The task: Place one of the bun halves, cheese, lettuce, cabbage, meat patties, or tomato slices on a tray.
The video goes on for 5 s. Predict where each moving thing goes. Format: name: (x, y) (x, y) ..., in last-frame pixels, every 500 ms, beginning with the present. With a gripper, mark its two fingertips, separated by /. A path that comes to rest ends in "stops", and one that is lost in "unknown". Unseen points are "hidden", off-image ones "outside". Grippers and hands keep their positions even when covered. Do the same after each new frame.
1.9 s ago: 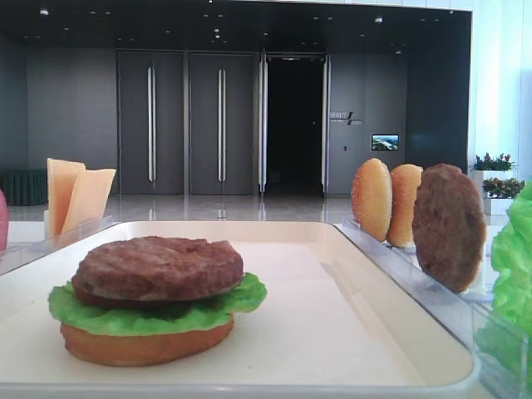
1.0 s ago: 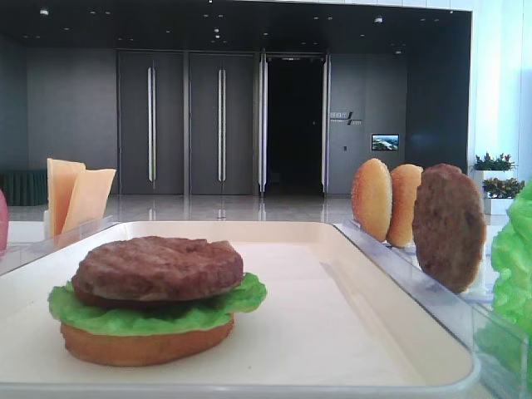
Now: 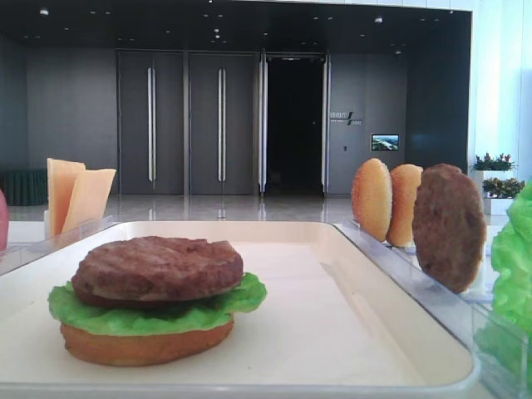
black two-finger gripper: outside outside outside outside outside outside outside (24, 107)/(98, 102) (49, 133)/(122, 127) (72, 157)/(143, 151) (81, 174)/(151, 167)

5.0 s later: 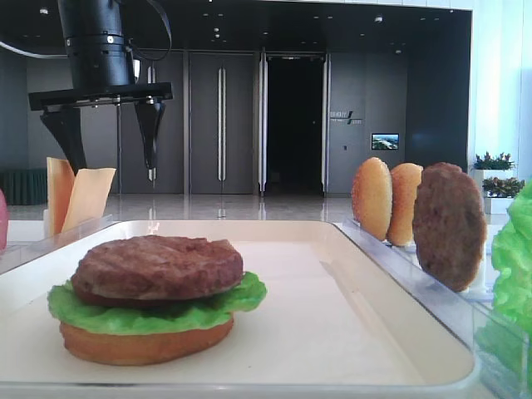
yellow cheese slice: (86, 204) (86, 204) (86, 204) (86, 204) (87, 202) (89, 189) (90, 177) (91, 169) hidden hidden hidden
black two-finger gripper: (81, 175)/(151, 168) (75, 179)/(145, 173) (73, 188)/(144, 182) (73, 188)/(139, 184) (75, 188)/(129, 185) (81, 174)/(117, 173) (86, 160)/(104, 160) (90, 151)/(96, 152) outside outside outside

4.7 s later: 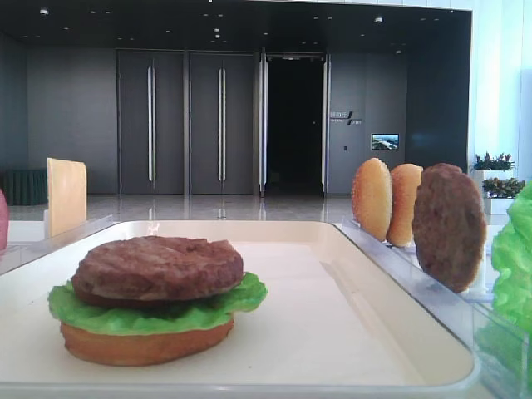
yellow cheese slice: hidden hidden hidden (152, 28) (174, 67) (196, 106) (203, 120) (184, 110) (112, 81) (106, 132) (125, 143)
black two-finger gripper: outside outside outside outside outside (170, 108)/(183, 91) (171, 109)/(183, 90) (157, 105)/(169, 82) (92, 78)/(106, 55) (84, 129)/(100, 103) (101, 139)/(118, 116)

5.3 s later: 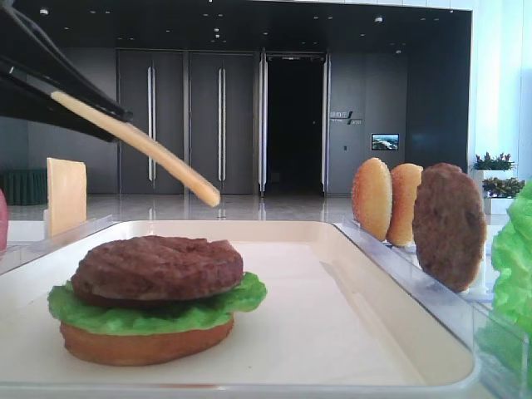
yellow cheese slice: (139, 143) (136, 159) (135, 169) (142, 162) (141, 163) (139, 193) (141, 195) (138, 198) (134, 205) (127, 214) (117, 228)
black two-finger gripper: (113, 139)/(130, 117) (108, 154)/(126, 132) (107, 162)/(125, 138) (114, 156)/(129, 132) (112, 158)/(128, 132) (105, 182)/(124, 158) (107, 184)/(125, 160) (105, 187)/(124, 164) (100, 196)/(121, 169) (91, 211)/(122, 166) (76, 232)/(129, 153)

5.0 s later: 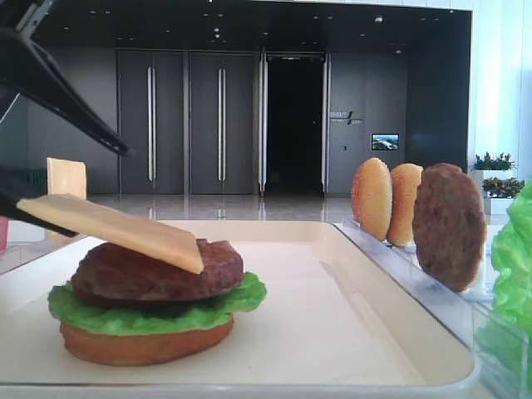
yellow cheese slice: (116, 229) (115, 243) (116, 239) (117, 236) (111, 235) (104, 249) stops
black two-finger gripper: (75, 234)/(130, 152) (57, 254)/(135, 147) (58, 247)/(135, 143) (60, 239)/(136, 138) (36, 186)/(123, 100) (61, 100)/(131, 36) (35, 58)/(105, 14) outside outside outside outside

